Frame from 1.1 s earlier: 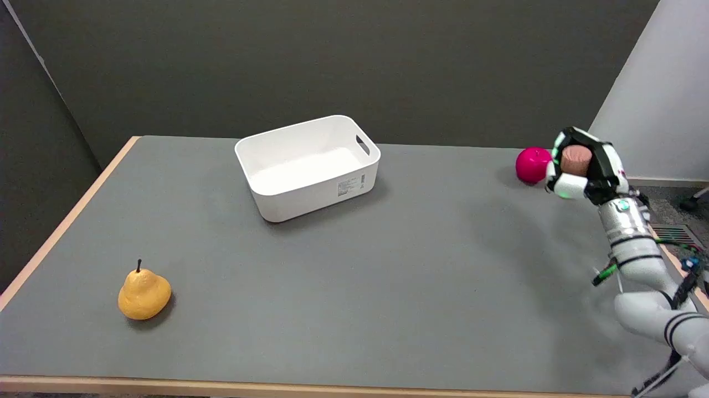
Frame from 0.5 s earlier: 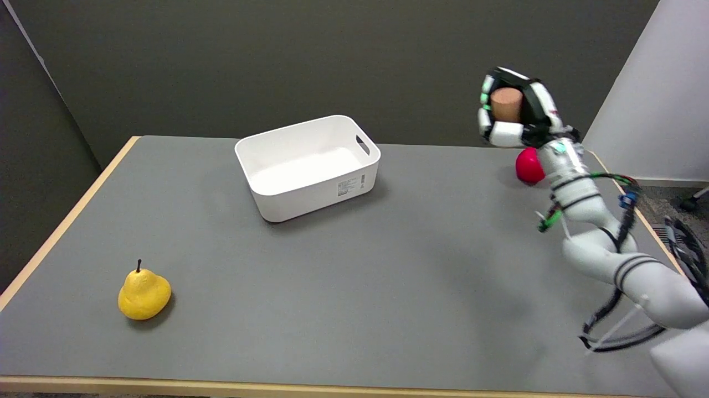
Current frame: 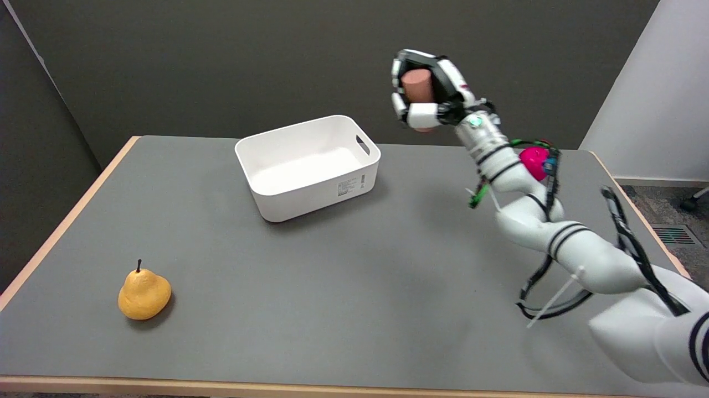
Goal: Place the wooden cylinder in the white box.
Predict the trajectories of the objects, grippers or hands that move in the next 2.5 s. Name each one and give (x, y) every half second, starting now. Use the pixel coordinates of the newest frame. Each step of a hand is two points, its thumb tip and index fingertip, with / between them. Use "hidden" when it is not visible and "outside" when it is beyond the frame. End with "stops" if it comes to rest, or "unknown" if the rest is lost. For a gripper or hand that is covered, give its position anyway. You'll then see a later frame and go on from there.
wooden cylinder: (420, 99) (350, 97) (322, 117) (295, 136) (290, 153) (291, 175)
robot hand: (395, 96)/(398, 86) (323, 97)/(326, 85) (297, 119)/(294, 105) (271, 142)/(263, 125) (265, 146)/(259, 122) (265, 131)/(266, 99)

